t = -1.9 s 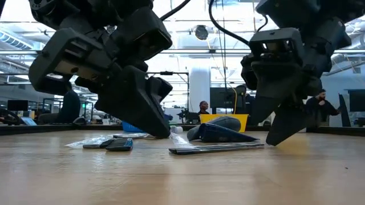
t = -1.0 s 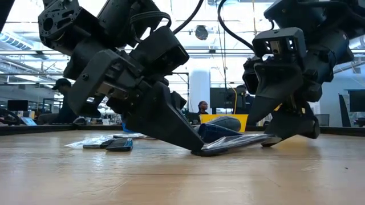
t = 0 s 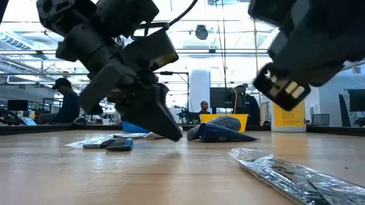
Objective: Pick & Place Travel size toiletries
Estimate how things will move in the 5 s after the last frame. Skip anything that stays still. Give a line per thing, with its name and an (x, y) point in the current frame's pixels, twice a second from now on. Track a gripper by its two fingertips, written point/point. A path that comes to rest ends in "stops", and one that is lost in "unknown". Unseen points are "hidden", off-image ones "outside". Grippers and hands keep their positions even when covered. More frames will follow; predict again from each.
comb in clear wrapper: (302, 179) (263, 168) (223, 157) (184, 146) (186, 144) (188, 143) (191, 143) (194, 143) (194, 143) (196, 143) (199, 143)
comb in clear wrapper: (92, 142) (92, 142) (92, 142) (92, 142) (91, 142) (89, 142) (87, 142) (84, 142) stops
robot's left gripper: (182, 136)/(182, 136) (162, 105)/(162, 106) (166, 104)/(166, 104) (193, 140)/(193, 140) (147, 118)/(146, 118) (125, 139)/(124, 139) (135, 143)/(134, 143) (118, 134)/(118, 134) (120, 122)/(119, 122) (139, 151)/(139, 151) (150, 149)/(149, 150)
robot's right gripper: (267, 72)/(267, 73) (211, 154)/(211, 154) (191, 82)/(191, 82) (165, 147)/(165, 147) (205, 103)/(205, 103) (235, 134)/(243, 153) (228, 130)/(239, 154) (232, 136)/(243, 158) (232, 136)/(242, 157) (229, 131)/(238, 154) (225, 123)/(234, 148)

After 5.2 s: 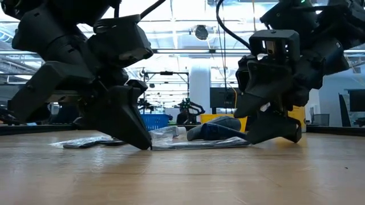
comb in clear wrapper: (200, 143) (203, 143) (214, 140) (223, 127) (217, 79) hidden hidden hidden hidden hidden hidden
robot's left gripper: (150, 149)/(150, 150) (151, 149)/(150, 149) (172, 153)/(172, 153) (174, 162)/(174, 162) (145, 137)/(144, 138) (141, 124)/(141, 125) (141, 124)/(141, 124) (142, 124)/(141, 124) (142, 123)/(141, 124) (147, 120)/(147, 120) (139, 106)/(139, 107)
robot's right gripper: (229, 120)/(237, 145) (239, 125)/(255, 149) (230, 126)/(246, 151) (229, 135)/(236, 146) (215, 96)/(215, 97) outside outside outside outside outside outside

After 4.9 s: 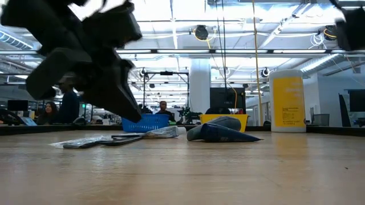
small white toothpaste tube: (165, 132) (165, 132) (165, 132) (165, 132) (161, 120) (152, 96) hidden hidden hidden hidden hidden
gray tube: (214, 128) (214, 128) (214, 128) (214, 128) (214, 128) (214, 128) (214, 128) (214, 128) (212, 128) (207, 128) (201, 106)
robot's left gripper: (143, 117)/(142, 118) (134, 51)/(134, 51) (153, 84)/(153, 84) (170, 124)/(172, 124) (169, 134)/(170, 134) (158, 97)/(158, 97) (151, 110)/(152, 111) (166, 94)/(166, 94) (188, 72)/(189, 67) (182, 70)/(185, 64) (182, 75)/(187, 67)
robot's right gripper: outside (247, 35)/(247, 35) (212, 82)/(215, 85) (205, 103)/(211, 104) (206, 108)/(212, 107) (207, 113)/(213, 112) (207, 112)/(213, 112) (220, 92)/(216, 96) (229, 116)/(216, 117) (218, 131)/(207, 132) (205, 108)/(200, 107)

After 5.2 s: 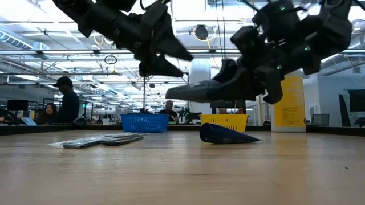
gray tube: (197, 92) (197, 85) (198, 85) (200, 81) (138, 62) (33, 31) hidden hidden hidden hidden hidden
robot's left gripper: (185, 74)/(192, 59) (201, 90)/(211, 75) (206, 91)/(211, 80) (207, 90)/(210, 78) (174, 87)/(175, 79) (26, 43)/(24, 30) outside outside outside outside outside
robot's right gripper: (204, 96)/(199, 91) (205, 90)/(201, 82) (205, 90)/(201, 81) (205, 90)/(200, 80) (220, 64)/(218, 63) (236, 91)/(236, 97) (235, 99)/(232, 105) stops

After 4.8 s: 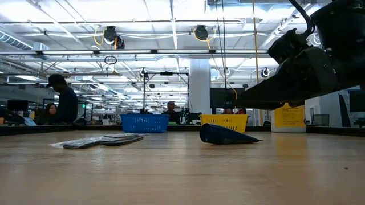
dark blue tube: (228, 135) (228, 135) (228, 135) (228, 135) (227, 132) (225, 124) (224, 116) (228, 99) (223, 102) (225, 122) (224, 125)
robot's left gripper: outside outside outside (111, 78)/(112, 77) (193, 100)/(195, 100) (195, 104)/(196, 103) (165, 105)/(167, 105) (166, 125)/(167, 126) (174, 124)/(175, 125) (166, 97)/(166, 97) (164, 86)/(165, 86)
robot's right gripper: (237, 100)/(233, 107) (237, 100)/(233, 107) (236, 100)/(233, 107) (239, 95)/(219, 101) (229, 135)/(217, 129) (230, 150)/(220, 145) (224, 123)/(221, 122) (239, 92)/(242, 92) (225, 101)/(226, 101) (226, 118)/(225, 118) (223, 118)/(223, 118)

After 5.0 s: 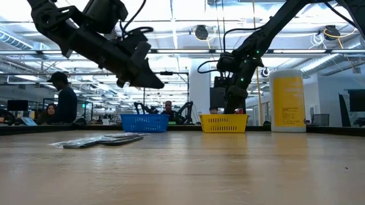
black comb: (122, 141) (122, 141) (122, 141) (122, 141) (129, 141) (166, 145) (194, 146) (219, 147) (240, 147) stops
robot's left gripper: (164, 86)/(165, 86) (158, 63)/(158, 63) (115, 37)/(115, 36) (111, 81)/(111, 80) (136, 136)/(136, 136) (199, 122)/(199, 121) (165, 140)/(166, 140) (149, 149)/(149, 149) (192, 106)/(192, 105) (231, 149)/(232, 148) (218, 158)/(219, 158)
robot's right gripper: (223, 118)/(223, 118) (219, 102)/(221, 101) (206, 85)/(204, 85) (183, 106)/(183, 108) (184, 93)/(184, 95) (217, 99)/(213, 101) (184, 120)/(181, 122) (217, 134)/(216, 134) (260, 117)/(259, 123) (247, 124)/(245, 139) (251, 127)/(249, 142)

